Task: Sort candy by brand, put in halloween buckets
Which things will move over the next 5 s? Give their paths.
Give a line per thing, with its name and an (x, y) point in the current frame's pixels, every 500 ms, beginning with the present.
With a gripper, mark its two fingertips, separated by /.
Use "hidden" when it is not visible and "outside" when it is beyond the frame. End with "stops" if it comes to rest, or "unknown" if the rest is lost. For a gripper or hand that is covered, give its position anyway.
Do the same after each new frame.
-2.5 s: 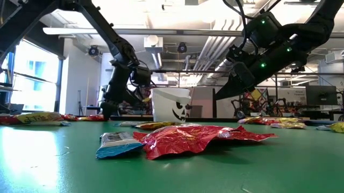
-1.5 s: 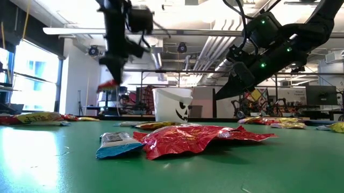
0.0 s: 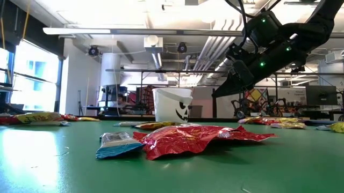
crinkled red candy packet: (178, 140) (178, 140) (178, 140) (178, 140) (178, 140) (178, 140) (178, 140) (177, 141) (174, 139) (162, 124) (147, 109)
blue and white candy bar: (118, 145) (118, 145) (118, 145) (118, 145) (118, 145) (118, 145) (118, 145) (112, 145) (103, 145) (95, 145) (84, 145)
robot's left gripper: outside outside outside outside (119, 54)/(116, 52) (170, 80)/(159, 70) (187, 113)/(181, 107) (179, 126)/(179, 124) (177, 131)/(176, 131) (174, 121)/(174, 121) (111, 54)/(111, 54)
robot's right gripper: (212, 97)/(212, 97) (212, 97)/(212, 97) (211, 97)/(212, 97) (211, 90)/(211, 90) (216, 91)/(216, 91) stops

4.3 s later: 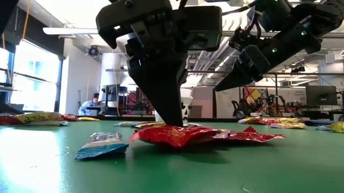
crinkled red candy packet: (173, 136) (149, 111) hidden hidden hidden hidden hidden hidden hidden hidden hidden
blue and white candy bar: (103, 145) (86, 145) (83, 145) stops
robot's left gripper: (177, 131)/(177, 131) (154, 91)/(154, 91) (39, 2)/(39, 2) outside outside outside outside outside outside outside (185, 49)/(185, 49)

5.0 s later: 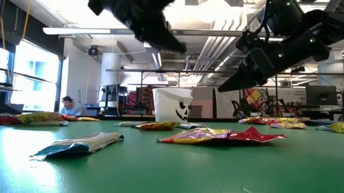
yellow candy packet: (39, 117) (39, 117) (39, 117) (39, 117) (39, 117) (39, 117) (40, 117) (45, 117) (48, 117) (53, 118) (53, 118)
red candy packet: (9, 120) (9, 120) (9, 120) (9, 120) (9, 120) (9, 120) (9, 120) (14, 120) (23, 119) (38, 120) (38, 120)
blue and white candy bar: (48, 123) (48, 123) (48, 123) (48, 123) (48, 123) (48, 123) (50, 123) (55, 123) (58, 123) (62, 124) (62, 124)
robot's left gripper: (184, 51)/(184, 51) (184, 53)/(184, 53) (169, 70)/(169, 70) (94, 83)/(93, 83) (42, 87)/(33, 89) (20, 107)/(11, 112) (24, 116)/(19, 121) (23, 119)/(23, 120) (45, 113)/(45, 113) (54, 99)/(54, 99) (40, 106)/(36, 108)
robot's right gripper: (218, 91)/(218, 91) (220, 90)/(220, 90) (222, 92)/(222, 92) (224, 95)/(224, 95) (227, 99)/(227, 99) stops

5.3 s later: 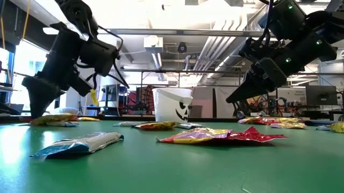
yellow candy packet: (53, 118) (56, 118) (61, 119) stops
red candy packet: (38, 120) (40, 120) (43, 120) (43, 120) (43, 120) (43, 120) (43, 120) (43, 119) (42, 119) (53, 110) (73, 96)
robot's left gripper: (39, 115)/(35, 118) (44, 115)/(41, 117) (50, 103)/(50, 103) (77, 74)/(77, 74) (59, 50)/(59, 50) (75, 79)/(75, 80) (60, 103)/(65, 106) (50, 114)/(55, 117) (45, 119)/(49, 122) (47, 119)/(47, 119) (65, 94)/(65, 94)

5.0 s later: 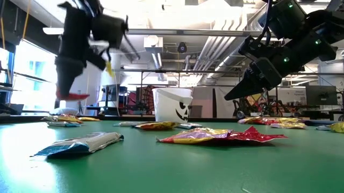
red candy packet: (73, 96) (80, 69) (55, 39) (30, 9) hidden hidden hidden hidden hidden hidden hidden
robot's left gripper: (65, 94)/(65, 94) (72, 68)/(72, 68) (51, 61)/(51, 61) outside outside outside outside outside outside outside outside

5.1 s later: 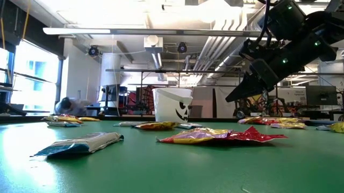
red candy packet: (256, 121) (256, 121) (256, 121) (256, 121) (256, 121) (256, 121) (255, 121) (253, 117) (248, 120) (243, 126) (240, 125)
robot's left gripper: outside outside (147, 23)/(147, 23) (174, 63)/(174, 63) (184, 52)/(184, 52) (184, 49)/(184, 49) (184, 48)/(184, 48) (179, 44)/(179, 44) (146, 19)/(146, 19) (131, 10)/(131, 10) (131, 18)/(131, 18)
robot's right gripper: (226, 101)/(226, 101) (229, 103)/(230, 103) (226, 97)/(227, 97) (242, 92)/(247, 91) (261, 114)/(267, 111) (262, 127)/(269, 124) (265, 125)/(265, 124) (256, 115)/(256, 115) (229, 88)/(229, 88) (238, 110)/(240, 109) (227, 130)/(232, 127)

